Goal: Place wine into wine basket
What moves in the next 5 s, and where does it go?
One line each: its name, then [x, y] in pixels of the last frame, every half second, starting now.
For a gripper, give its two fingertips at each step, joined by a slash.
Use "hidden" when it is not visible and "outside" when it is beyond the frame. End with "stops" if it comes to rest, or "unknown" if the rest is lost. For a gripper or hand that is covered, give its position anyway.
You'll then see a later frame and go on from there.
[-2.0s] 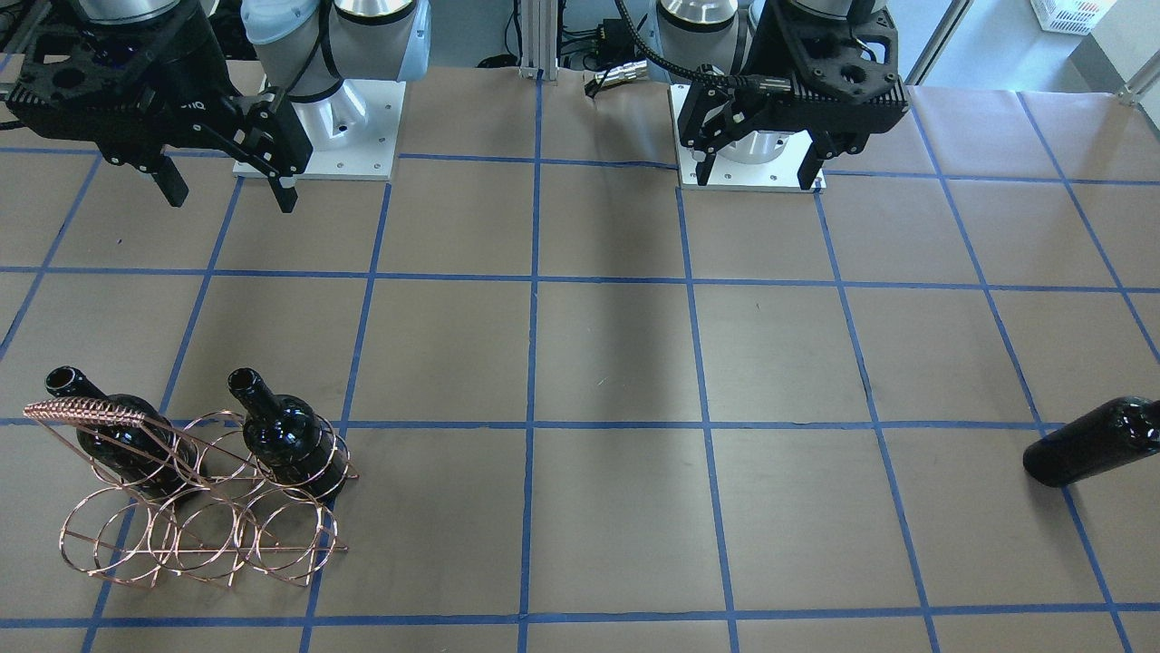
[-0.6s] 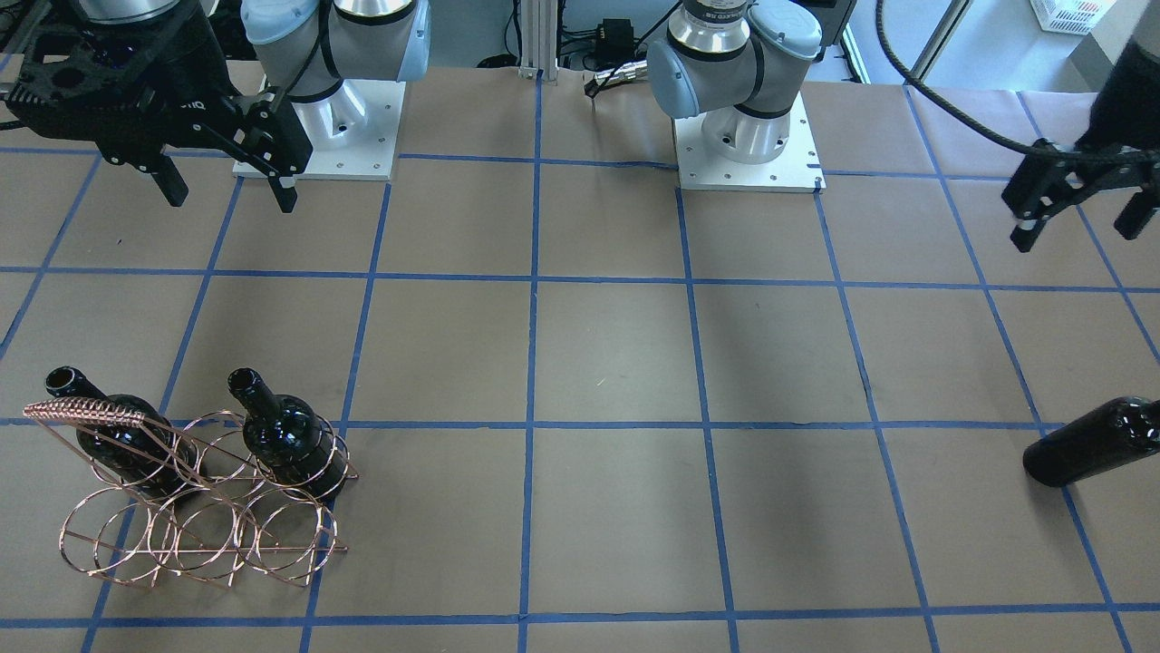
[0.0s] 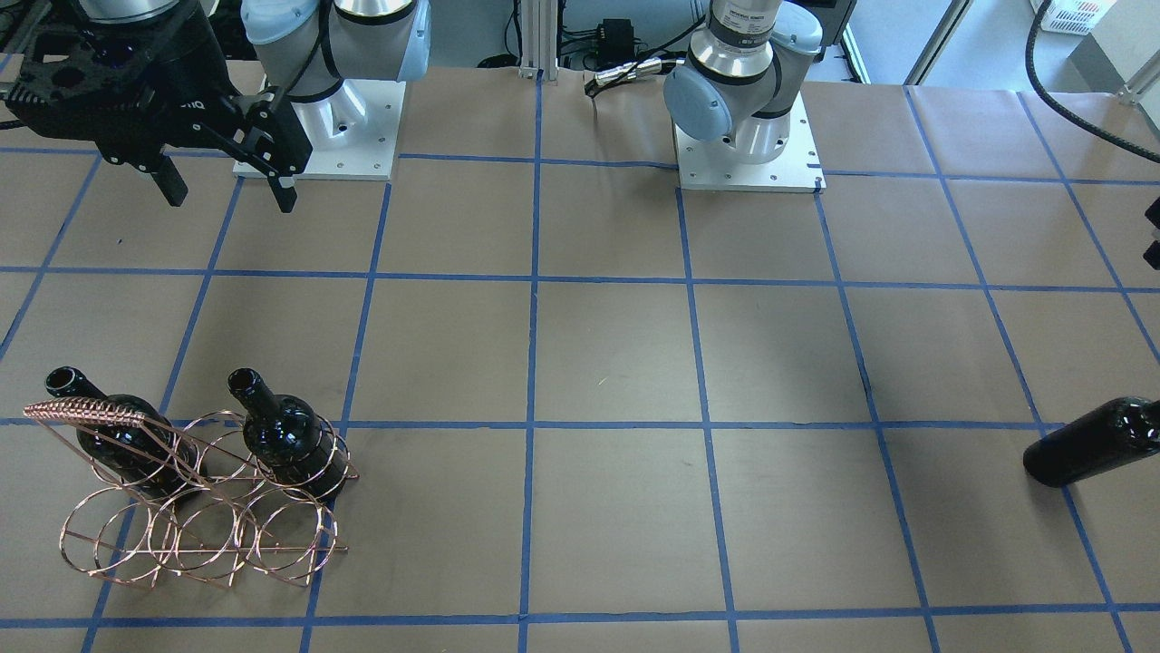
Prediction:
dark wine bottle: [1100, 441] [1100, 441] [1100, 441] [1100, 441] [1100, 441] [1100, 441] [1100, 441] [1100, 441] [1092, 435] [1070, 420] [953, 382]
robot's left gripper: outside/[1150, 263] outside outside outside/[1154, 388] outside/[1147, 398] outside/[1151, 404] outside/[1155, 408] outside outside outside/[1146, 393] [1046, 365]/[1017, 361]

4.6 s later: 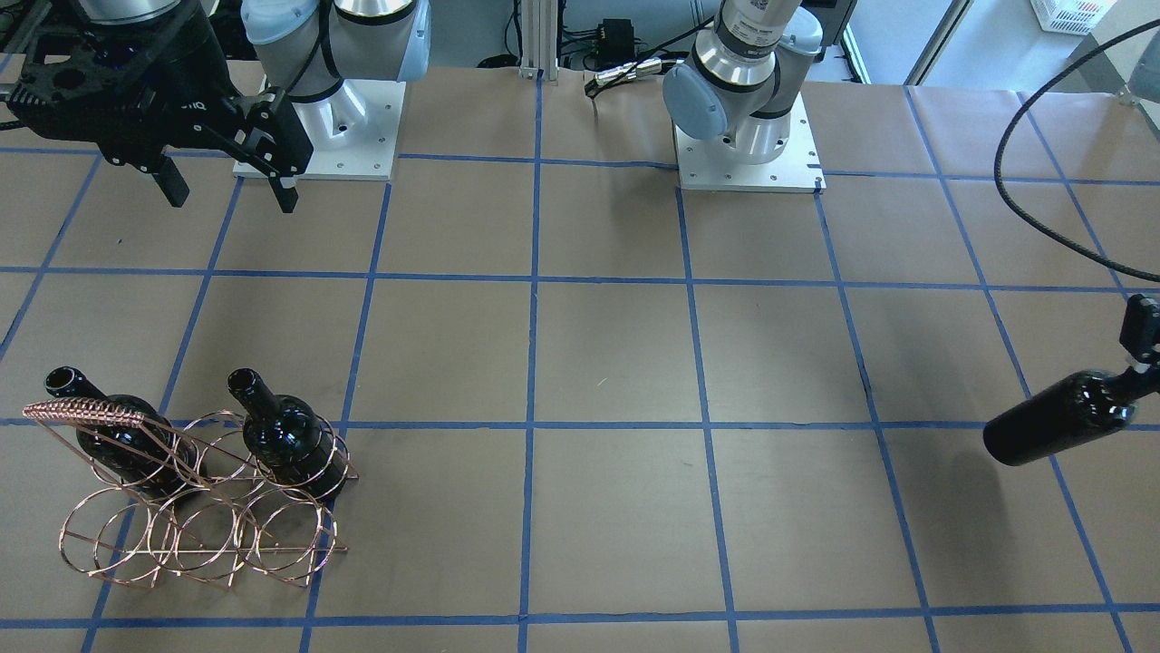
dark wine bottle: [1064, 415] [908, 369] [752, 322] [656, 287] [630, 265] [625, 261] [622, 260] [613, 254] [608, 249] [620, 254] [622, 261]
robot's left gripper: [1155, 391]/[1125, 387] [991, 350]/[962, 346] [798, 303]/[770, 301] [672, 255]/[644, 253] [651, 242]/[625, 239] [647, 227]/[621, 227] [641, 222]/[615, 222] [637, 221]/[611, 221] [631, 207]/[605, 208] [643, 208]/[617, 211] [643, 219]/[617, 221]

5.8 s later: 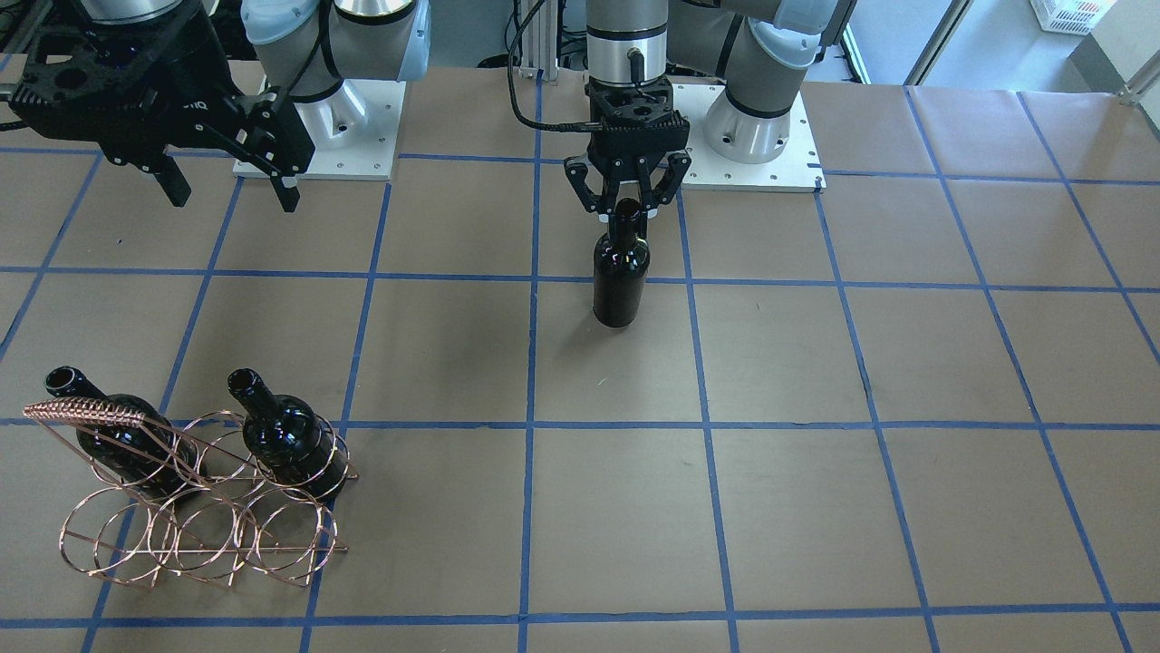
robot's left gripper: [640, 233]/[614, 236] [637, 234]/[612, 237] [638, 238]/[612, 240] [638, 239]/[612, 242] [639, 240]/[614, 242] [638, 240]/[613, 243] [642, 239]/[611, 243] [647, 237]/[611, 241] [687, 197]/[617, 207] [781, 170]/[696, 181] [895, 122]/[805, 130]
robot's right gripper: [287, 205]/[183, 198] [287, 205]/[184, 198] [286, 205]/[183, 197] [287, 205]/[184, 197] [287, 204]/[184, 197] [287, 204]/[184, 196] [287, 204]/[184, 196] [287, 204]/[184, 196] [288, 204]/[185, 196] [328, 203]/[225, 194] [447, 203]/[351, 194]

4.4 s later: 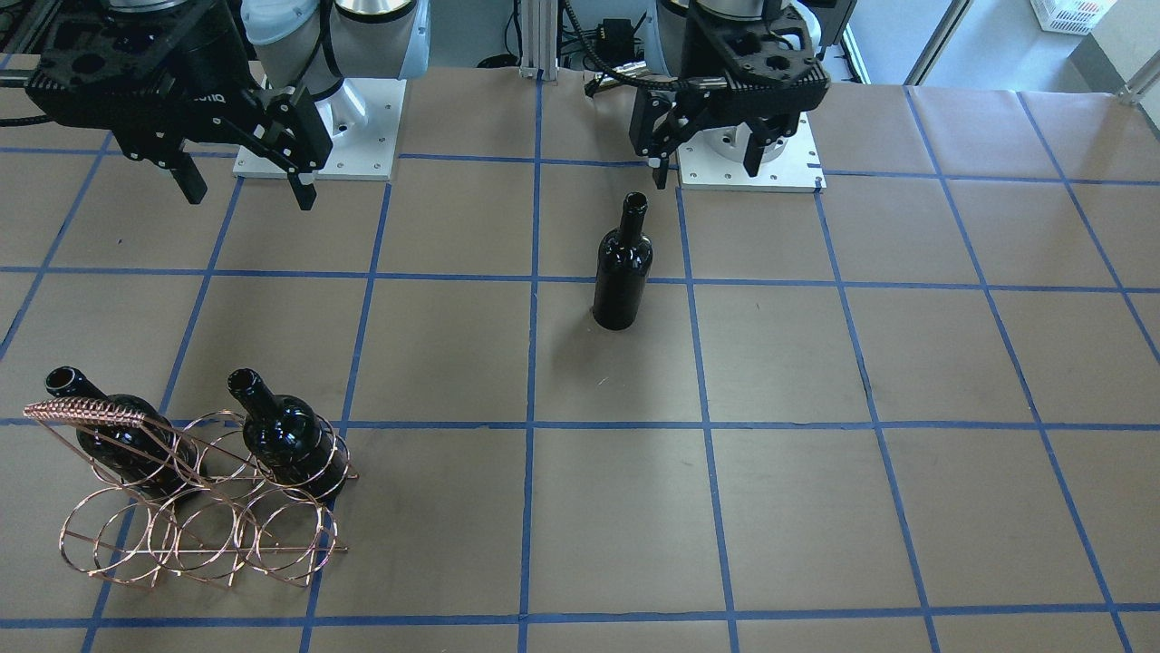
dark wine bottle: [622, 272] [622, 272] [622, 272] [622, 272] [622, 272] [622, 272] [622, 272] [621, 274] [581, 276] [483, 276] [385, 276]
robot's left gripper: [746, 173]/[663, 184] [879, 144]/[791, 152] [902, 95]/[812, 101] [923, 125]/[832, 131] [986, 137]/[890, 141] [1002, 133]/[907, 137] [994, 125]/[900, 129] [991, 125]/[897, 128] [986, 126]/[893, 128] [960, 136]/[870, 135] [879, 151]/[788, 148]
robot's right gripper: [304, 204]/[201, 196] [419, 204]/[322, 193] [529, 216]/[438, 205] [649, 234]/[567, 219] [657, 226]/[584, 211] [659, 225]/[589, 208] [667, 222]/[604, 204] [649, 226]/[613, 217] [640, 225]/[616, 219] [588, 214]/[561, 207] [425, 196]/[392, 191]

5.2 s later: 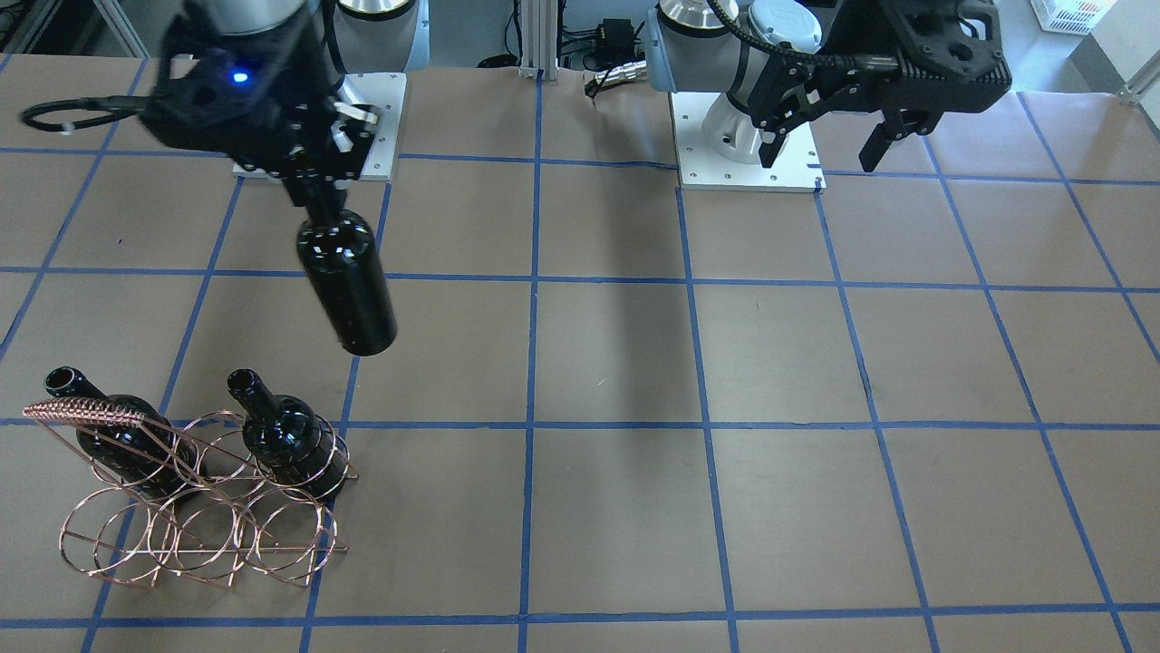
dark wine bottle: [344, 276] [214, 300] [192, 333] [185, 367] [179, 401] [185, 419] [195, 430] [204, 439] stops
robot's left gripper: [860, 165]/[768, 162] [846, 206]/[754, 204] [825, 225]/[733, 222] [830, 222]/[737, 219] [841, 214]/[749, 209] [841, 209]/[749, 203] [852, 206]/[758, 203] [848, 210]/[755, 208] [838, 211]/[747, 207] stops
robot's right gripper: [339, 201]/[304, 198] [175, 220]/[137, 215] [119, 290]/[79, 286] [118, 338]/[78, 335] [125, 348]/[86, 346] [137, 359]/[99, 358] [165, 383]/[130, 383] [175, 391]/[141, 391] [192, 387]/[120, 387] [199, 380]/[100, 379] [188, 296]/[81, 293]

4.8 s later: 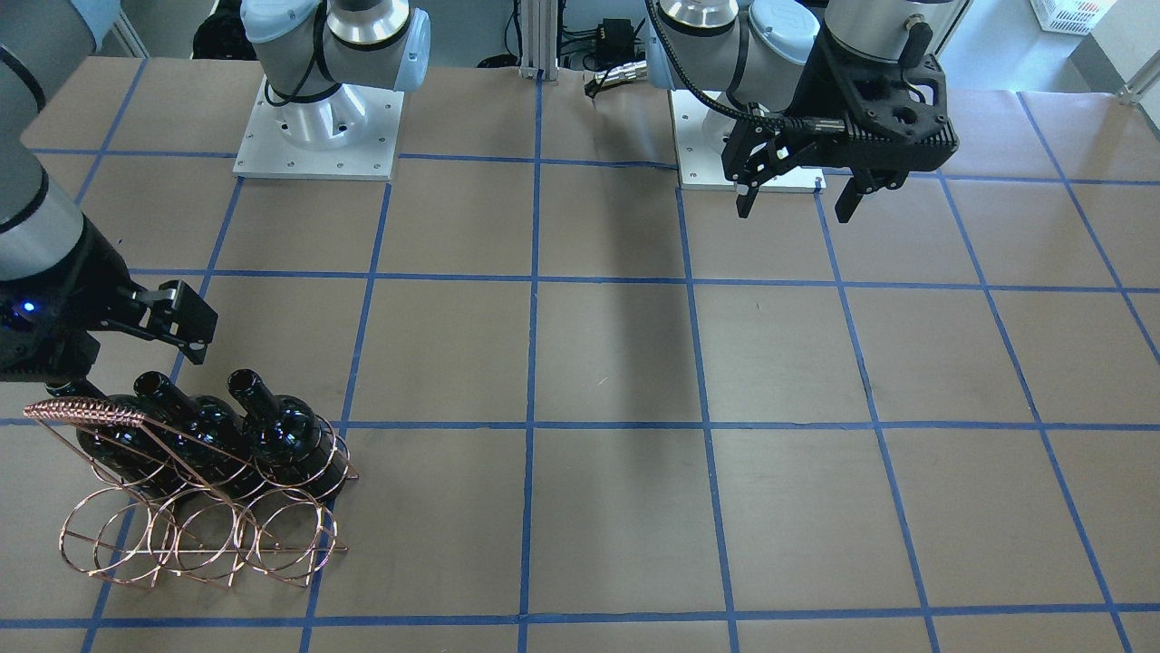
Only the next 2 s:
robot's right gripper: [192, 353]/[90, 351] [198, 205]/[88, 201] [246, 145]/[139, 140] [344, 182]/[240, 177] [326, 215]/[219, 211]

